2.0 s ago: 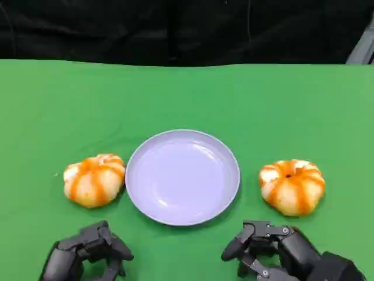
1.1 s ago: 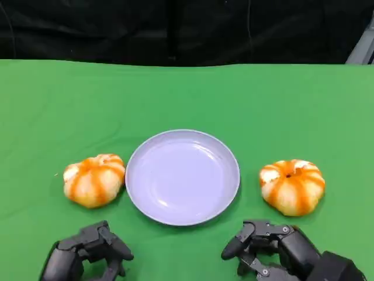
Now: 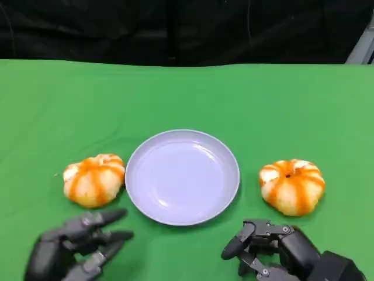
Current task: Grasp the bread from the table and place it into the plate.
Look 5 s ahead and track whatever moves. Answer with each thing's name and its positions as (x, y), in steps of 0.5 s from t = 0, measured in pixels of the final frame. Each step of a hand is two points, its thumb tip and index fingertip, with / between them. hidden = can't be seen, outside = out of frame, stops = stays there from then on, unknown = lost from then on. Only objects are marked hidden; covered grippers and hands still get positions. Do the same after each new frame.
left robot hand: (123, 241)/(126, 212) (109, 232)/(103, 188) (104, 228)/(99, 176) (103, 225)/(98, 167) (108, 227)/(110, 170) (106, 221)/(110, 169) (107, 213)/(110, 162) (108, 205)/(109, 155) (110, 202)/(112, 153) (109, 201)/(114, 156) (108, 201)/(116, 160)

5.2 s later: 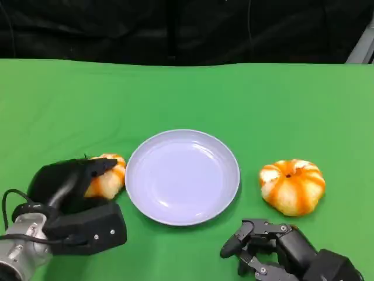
orange-striped bread roll: (96, 179) (96, 178) (95, 177) (93, 175) (91, 155) (105, 144) (132, 149) (165, 158) (182, 166) (183, 177) (183, 179)
left robot hand: (108, 201)/(117, 162) (108, 197)/(116, 163) (107, 197)/(115, 162) (103, 197)/(110, 160) (100, 179)/(107, 144) (111, 172)/(120, 137) (136, 177)/(147, 143) (166, 184)/(179, 152) (181, 191)/(196, 160) (182, 198)/(197, 169) (180, 199)/(196, 169)

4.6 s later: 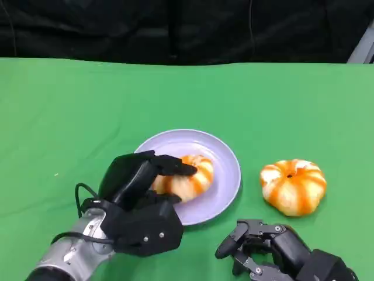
left robot hand: (181, 199)/(196, 170) (180, 199)/(196, 169) (184, 192)/(193, 155) (186, 186)/(191, 143) (181, 180)/(187, 135) (152, 169)/(159, 122) (122, 167)/(129, 119) (111, 178)/(109, 129) (107, 192)/(100, 144) (102, 200)/(93, 155) (97, 205)/(87, 163)
right robot hand: (230, 249)/(216, 256) (229, 248)/(215, 254) (229, 248)/(215, 254) (230, 250)/(216, 256) (230, 249)/(215, 255) (229, 248)/(215, 253) (229, 249)/(215, 255) (233, 250)/(219, 257) (237, 251)/(223, 258) stops

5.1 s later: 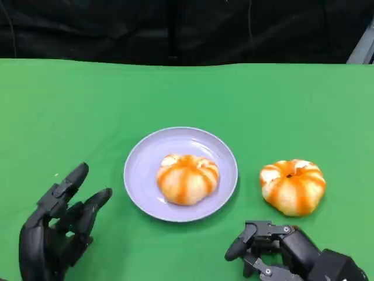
left robot hand: (96, 205)/(86, 164) (95, 205)/(84, 164) (95, 205)/(84, 164) (97, 211)/(86, 172) (99, 223)/(104, 201) (102, 231)/(116, 224) (103, 231)/(117, 226) (103, 232)/(117, 226) (115, 243)/(130, 241) (129, 256)/(143, 257) (134, 261)/(148, 265)

